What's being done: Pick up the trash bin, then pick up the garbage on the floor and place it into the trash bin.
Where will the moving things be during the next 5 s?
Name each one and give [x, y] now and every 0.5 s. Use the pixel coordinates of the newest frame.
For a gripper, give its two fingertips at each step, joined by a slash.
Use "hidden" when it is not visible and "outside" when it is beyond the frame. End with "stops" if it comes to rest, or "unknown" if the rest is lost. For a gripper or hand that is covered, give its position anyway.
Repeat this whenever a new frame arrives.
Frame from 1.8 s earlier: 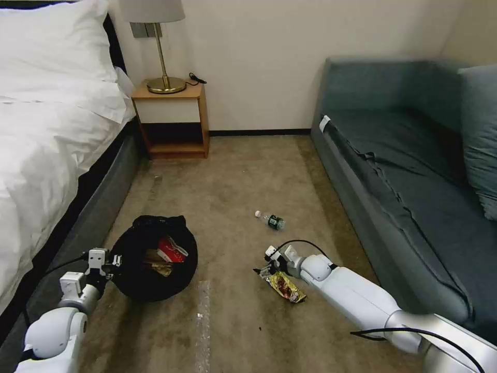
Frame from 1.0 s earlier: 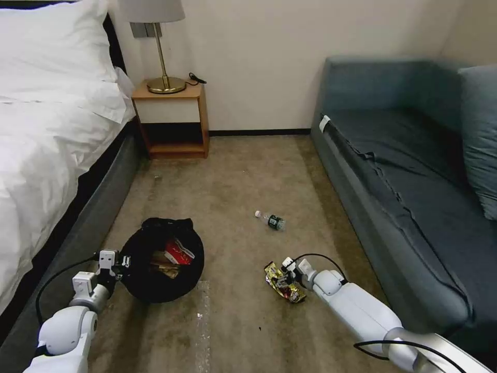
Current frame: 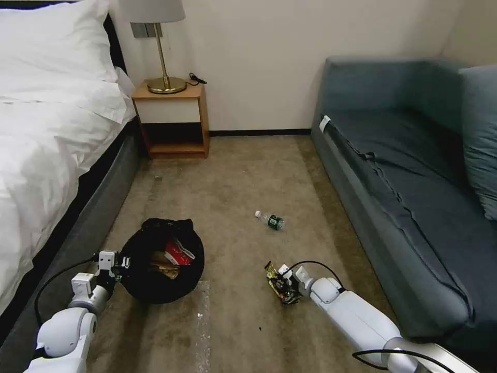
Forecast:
trash bin with black liner: [162, 261] [164, 261] [165, 261] [166, 261] [168, 261] [169, 261] [170, 260] [168, 260] [164, 259] [156, 255] [148, 249]
yellow snack wrapper: [282, 284] [284, 265] [287, 247] [290, 228] [251, 230] [211, 231] [179, 236] [174, 255] [168, 269] [159, 266] [151, 261]
robot's left gripper: [131, 249]/[131, 249] [133, 251]/[133, 251] [134, 250]/[135, 250] [135, 249]/[136, 249] [136, 247]/[136, 247] [138, 247]/[139, 248] [139, 247]/[139, 247] [138, 248]/[139, 248] [134, 246]/[135, 246] [124, 244]/[125, 244] [115, 238]/[116, 238]
robot's right gripper: [277, 275]/[273, 280] [278, 274]/[278, 274] [281, 257]/[281, 258] [281, 212]/[281, 212] [238, 185]/[238, 185] [175, 203]/[175, 203] [168, 220]/[167, 220] [166, 223]/[162, 227] [170, 213]/[152, 228] [210, 180]/[183, 191] [276, 171]/[251, 176]

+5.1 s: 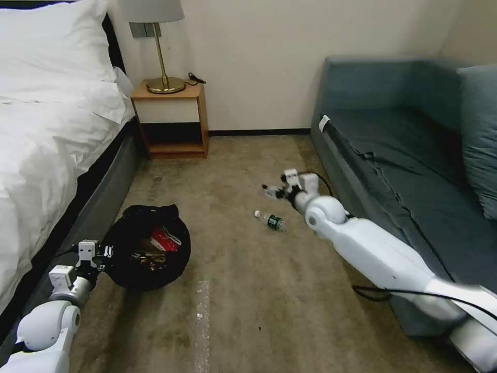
trash bin with black liner: [147, 247] [143, 246] [140, 247] [139, 245] [138, 244] [138, 245] [137, 246] [136, 246] [136, 244] [134, 247] [135, 248]
yellow snack wrapper: [150, 260] [147, 258] [144, 260] [143, 257] [143, 256] [142, 258] [141, 258] [141, 258] [141, 256] [139, 260] [140, 261]
clear plastic bottle with green label: [271, 221] [271, 221] [271, 221] [271, 221] [271, 228] [272, 238] [274, 249] [275, 260] [276, 270] stops
robot's left gripper: [114, 238]/[114, 238] [109, 237]/[110, 237] [106, 239]/[107, 239] [105, 235]/[106, 235] [104, 235]/[105, 235] [104, 236]/[104, 236] [102, 236]/[103, 236] [102, 237]/[103, 237] [103, 235]/[104, 235] [101, 239]/[101, 239] [102, 241]/[103, 241]
robot's right gripper: [285, 179]/[260, 184] [302, 216]/[279, 219] [306, 221]/[282, 223] [304, 223]/[281, 225] [303, 224]/[280, 227] [301, 225]/[278, 228] [297, 228]/[274, 232] [291, 238]/[269, 244] [291, 240]/[269, 247] [283, 255]/[265, 268] [282, 263]/[268, 279]

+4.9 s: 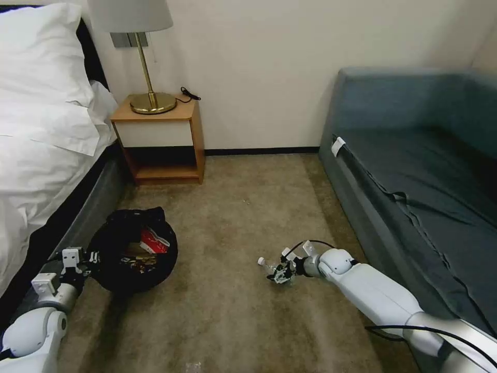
trash bin with black liner: [133, 249] [143, 243] [140, 243] [140, 242] [141, 238] [151, 233] [154, 230] [155, 228] [153, 228] stops
yellow snack wrapper: [138, 263] [148, 256] [145, 256] [144, 255] [146, 252] [155, 246] [159, 243] [160, 242] [158, 241] stops
clear plastic bottle with green label: [276, 270] [276, 270] [273, 273] [272, 268] [273, 231] [257, 192] [212, 192] [160, 202] [157, 213] [153, 223] [151, 233]
robot's left gripper: [101, 243]/[101, 243] [111, 236]/[112, 236] [109, 236]/[109, 236] [108, 234]/[109, 234] [110, 232]/[111, 231] [122, 226]/[122, 226] [131, 222]/[132, 222] [127, 220]/[128, 220] [128, 219]/[128, 219] [125, 221]/[126, 221] [119, 220]/[119, 220]
robot's right gripper: [282, 263]/[268, 278] [285, 263]/[271, 279] [278, 268]/[267, 281] [273, 268]/[269, 273] [274, 232]/[270, 235] [263, 192]/[259, 194] [209, 175]/[205, 177] [163, 206]/[159, 210] [166, 222]/[162, 226] [170, 208]/[159, 216] [172, 204]/[149, 222]

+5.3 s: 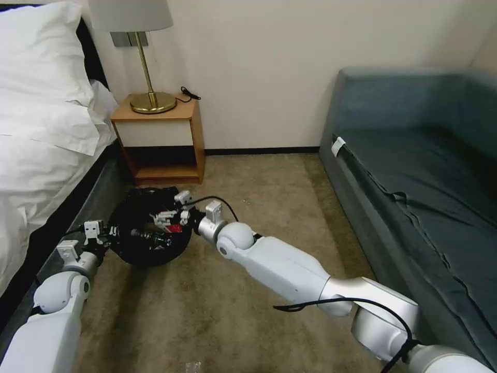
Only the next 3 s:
robot's left gripper: [119, 220]/[120, 220] [121, 222]/[121, 222] [117, 219]/[117, 219] [118, 221]/[119, 220] [125, 235]/[125, 235] [127, 232]/[127, 231] [132, 238]/[136, 235]
robot's right gripper: [171, 196]/[146, 213] [205, 153]/[179, 161] [276, 170]/[253, 172] [299, 196]/[276, 197] [295, 199]/[272, 203] [289, 201]/[266, 205] [288, 203]/[266, 207]

